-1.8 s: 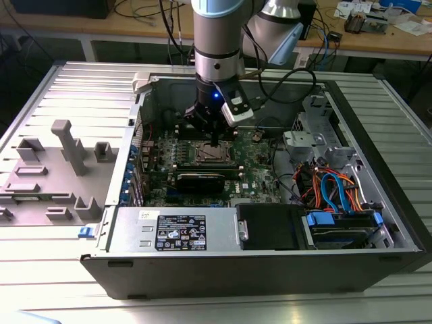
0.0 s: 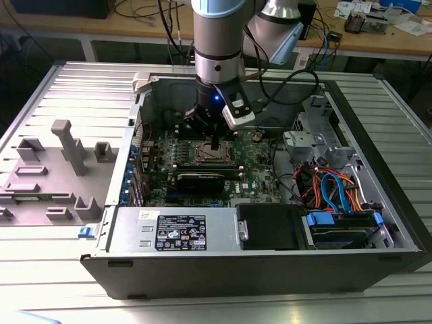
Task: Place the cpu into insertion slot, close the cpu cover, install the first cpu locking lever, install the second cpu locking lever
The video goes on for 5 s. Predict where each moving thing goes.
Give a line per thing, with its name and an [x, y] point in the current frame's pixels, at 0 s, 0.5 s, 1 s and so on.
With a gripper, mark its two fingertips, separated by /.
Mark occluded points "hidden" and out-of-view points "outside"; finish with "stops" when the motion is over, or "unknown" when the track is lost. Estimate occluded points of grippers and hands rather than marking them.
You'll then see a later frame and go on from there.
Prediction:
gripper: [215, 148]/[215, 148] [215, 147]/[215, 147] [216, 149]/[215, 149] [216, 151]/[215, 151] [216, 152]/[215, 152] [216, 154]/[215, 154] [215, 154]/[215, 154] [215, 154]/[215, 154] [211, 154]/[211, 154] stops

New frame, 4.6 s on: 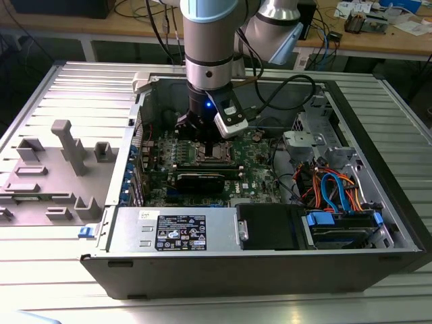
gripper: [209, 154]/[209, 154] [209, 154]/[209, 154] [209, 154]/[208, 154] [206, 154]/[206, 154] [206, 155]/[205, 155] [206, 155]/[205, 155] [206, 155]/[205, 155] [204, 155]/[204, 155] [202, 156]/[201, 156] stops

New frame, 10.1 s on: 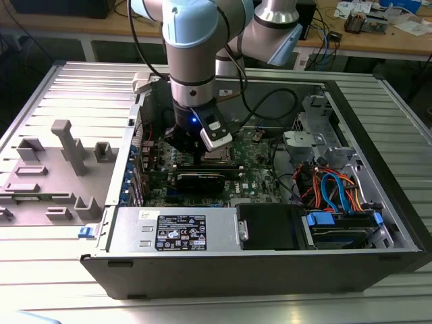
gripper: [198, 163]/[197, 163] [197, 162]/[197, 162] [197, 161]/[197, 161] [197, 161]/[197, 161] [197, 163]/[197, 163] [197, 163]/[197, 163] [198, 160]/[198, 160] [199, 158]/[199, 158] [201, 156]/[200, 156] [201, 155]/[201, 155] [202, 149]/[202, 149]

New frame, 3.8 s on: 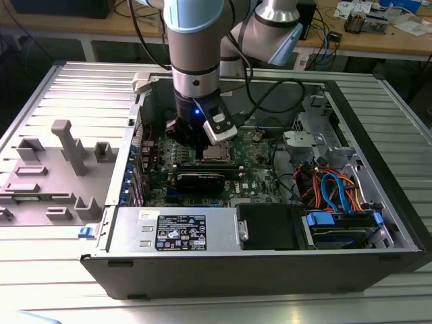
gripper: [200, 157]/[200, 157] [201, 155]/[201, 155] [202, 151]/[201, 151] [204, 148]/[204, 148] [207, 149]/[207, 149] [207, 151]/[207, 151] [205, 154]/[205, 154] [202, 157]/[202, 157] [200, 158]/[200, 158] stops

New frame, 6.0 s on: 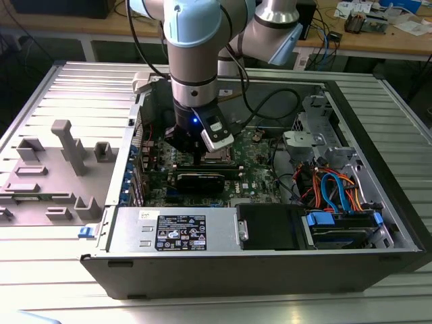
gripper: [198, 163]/[197, 163] [198, 162]/[197, 162] [198, 163]/[197, 163] [198, 163]/[197, 163] [198, 162]/[197, 162] [197, 162]/[197, 162] [196, 162]/[195, 162] [195, 162]/[195, 162] [195, 159]/[195, 159] [195, 153]/[195, 153] [196, 148]/[195, 148]

